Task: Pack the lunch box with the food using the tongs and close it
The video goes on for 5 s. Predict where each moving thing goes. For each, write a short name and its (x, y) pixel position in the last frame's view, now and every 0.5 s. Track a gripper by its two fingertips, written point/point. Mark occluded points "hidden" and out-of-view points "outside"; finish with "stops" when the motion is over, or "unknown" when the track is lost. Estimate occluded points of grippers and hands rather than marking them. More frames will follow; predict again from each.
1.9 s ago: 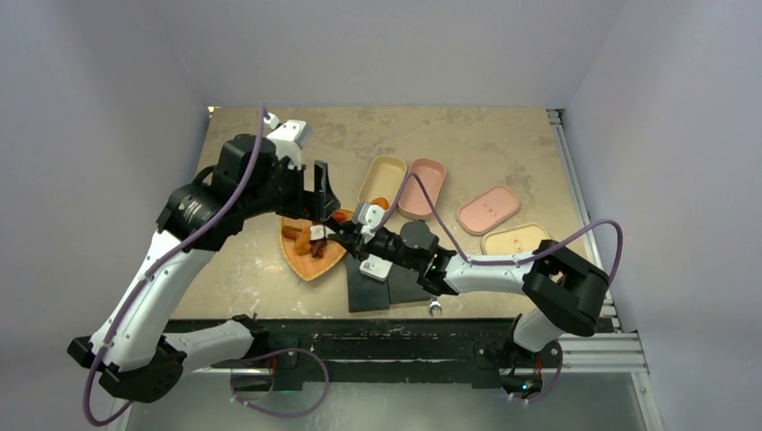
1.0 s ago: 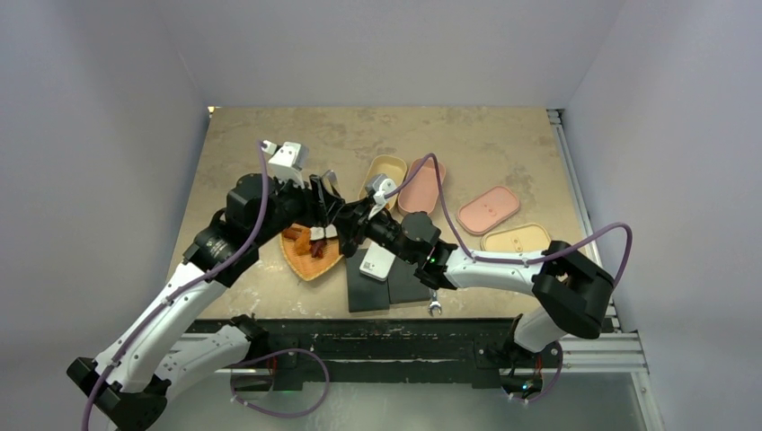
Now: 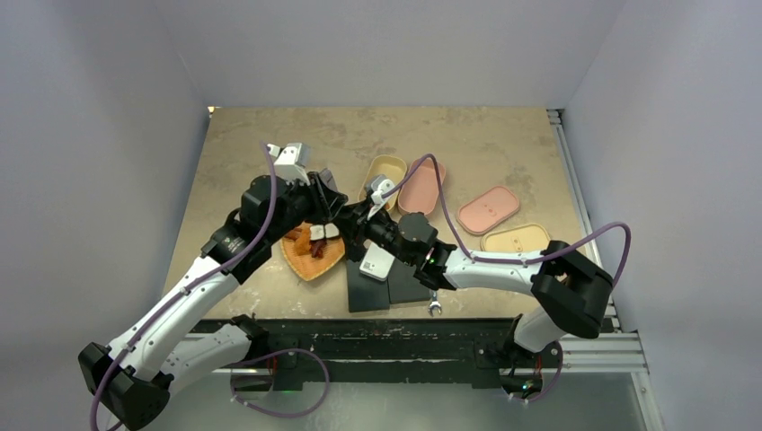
black-tipped metal tongs: (342, 213) (346, 210) (335, 203) (312, 208) (306, 220) (308, 221) (311, 219) (314, 220) (311, 221) (305, 209) (345, 180)
dark octopus tentacle piece: (319, 246) (319, 246) (319, 246) (319, 246) (319, 246) (319, 246) (319, 246) (319, 246) (316, 246) (312, 235) (350, 206)
robot's left gripper: (340, 196)/(347, 197) (343, 194)/(350, 195) (335, 183)/(342, 183) (305, 189)/(313, 191) (304, 206)/(312, 207) (302, 202)/(312, 204) (306, 202)/(316, 204) (309, 202)/(318, 204) (312, 203)/(316, 204) (306, 193)/(311, 194) (353, 163)/(358, 165)
robot's right gripper: (329, 212)/(334, 207) (336, 212)/(342, 207) (338, 217)/(358, 197) (382, 187)/(414, 172) (447, 169)/(481, 165) (449, 172)/(483, 168) (449, 175)/(483, 171) (449, 176)/(483, 172) (450, 176)/(484, 172) (454, 176)/(488, 172) (456, 177)/(490, 173)

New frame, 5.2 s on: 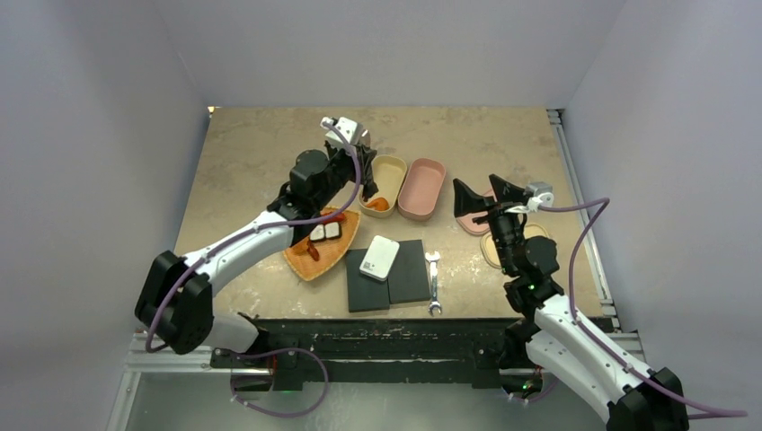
black-tipped metal tongs: (366, 166) (374, 164) (365, 162) (355, 160) (340, 168) (308, 215) (302, 232) (301, 226) stops
robot's left gripper: (371, 148)/(375, 150) (380, 147)/(384, 149) (377, 145)/(383, 148) (371, 143)/(377, 146) (341, 147)/(348, 149) (303, 199)/(310, 199) (298, 213)/(305, 212) (294, 207)/(301, 205) stops

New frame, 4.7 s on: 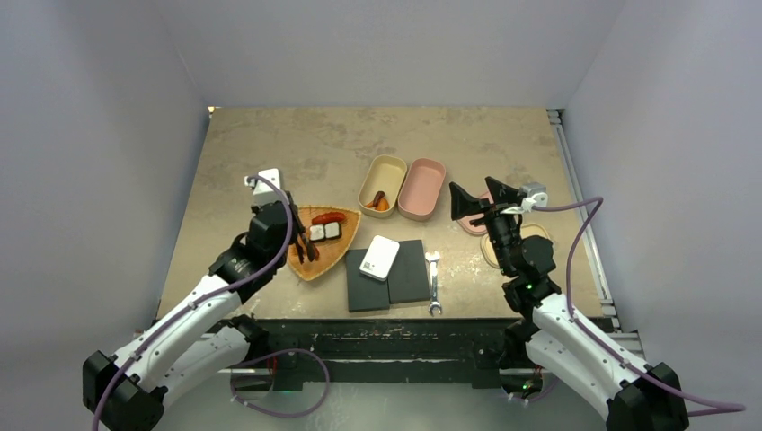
black-tipped metal tongs: (298, 226) (304, 224) (307, 224) (303, 225) (297, 223) (297, 214) (322, 185) (358, 155) (381, 160) (383, 160) (376, 142)
reddish-brown chicken wing: (313, 252) (313, 252) (313, 252) (310, 252) (304, 251) (305, 246) (328, 222) (361, 192) (379, 189) (391, 193) (391, 192)
robot's left gripper: (287, 207)/(294, 205) (293, 205)/(300, 203) (296, 204)/(305, 203) (297, 204)/(301, 203) (293, 203)/(297, 202) (293, 197)/(297, 196) (321, 167)/(325, 167) (364, 134)/(368, 134) (386, 137)/(389, 138) (385, 136)/(392, 138) (377, 123)/(384, 124)

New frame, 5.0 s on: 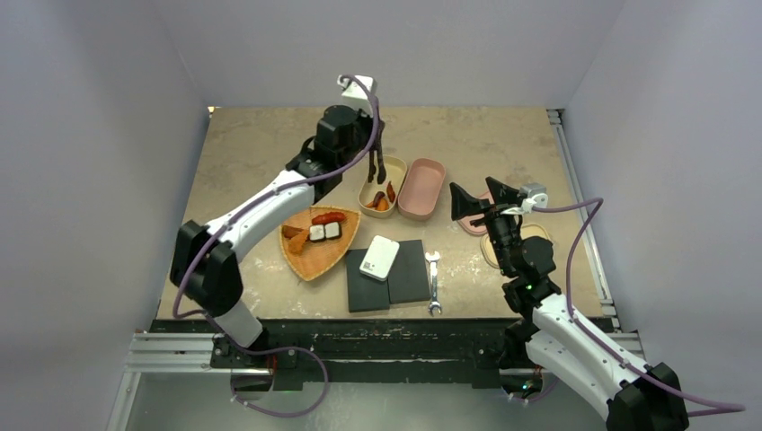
black-tipped metal tongs: (375, 141) (321, 187) (304, 209) (300, 208) (302, 210) (304, 211) (295, 210) (296, 198) (353, 181) (401, 167) (416, 162)
orange fried chicken piece: (296, 242) (296, 242) (296, 242) (296, 242) (297, 242) (298, 242) (293, 242) (298, 235) (352, 220) (398, 203) (410, 198)
robot's left gripper: (376, 121)/(383, 123) (324, 165)/(331, 167) (310, 190)/(317, 194) (309, 188)/(316, 191) (310, 189)/(318, 193) (310, 191)/(317, 194) (301, 191)/(308, 193) (294, 185)/(302, 187) (359, 162)/(365, 166) (407, 144)/(413, 148) (421, 146)/(427, 149)

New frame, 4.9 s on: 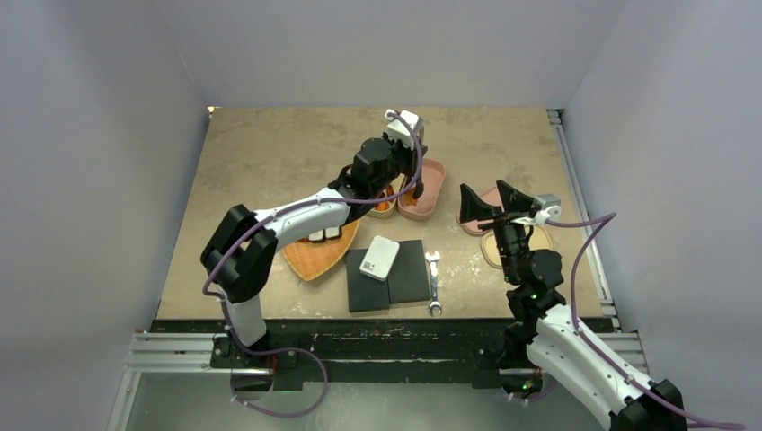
black-tipped metal tongs: (416, 162) (416, 164) (418, 162) (406, 157) (335, 187) (311, 209) (308, 214) stops
robot's left gripper: (420, 144)/(427, 147) (422, 148)/(428, 151) (422, 146)/(430, 150) (414, 141)/(421, 144) (327, 160)/(335, 162) (303, 194)/(312, 195) (301, 192)/(311, 192) (298, 192)/(308, 192) (299, 190)/(309, 189) (303, 187)/(313, 187) (290, 192)/(299, 191)

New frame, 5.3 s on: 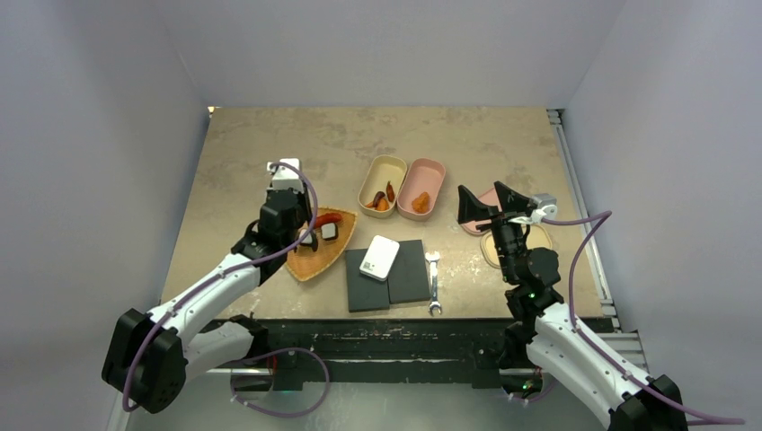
black-tipped metal tongs: (304, 215) (304, 217) (304, 215) (303, 215) (296, 215) (336, 195) (380, 176) (421, 158) (424, 155) (425, 150) (425, 145)
white sushi roll: (306, 238) (305, 237) (306, 237) (306, 237) (298, 237) (335, 223) (377, 202) (416, 181) stops
robot's left gripper: (296, 193)/(306, 193) (295, 195)/(305, 194) (295, 190)/(305, 190) (298, 189)/(303, 189) (286, 187)/(292, 187) (326, 173)/(332, 174) (396, 143)/(401, 145) (426, 133)/(431, 135) (427, 133)/(432, 135) (427, 131)/(435, 135) (423, 122)/(430, 124)

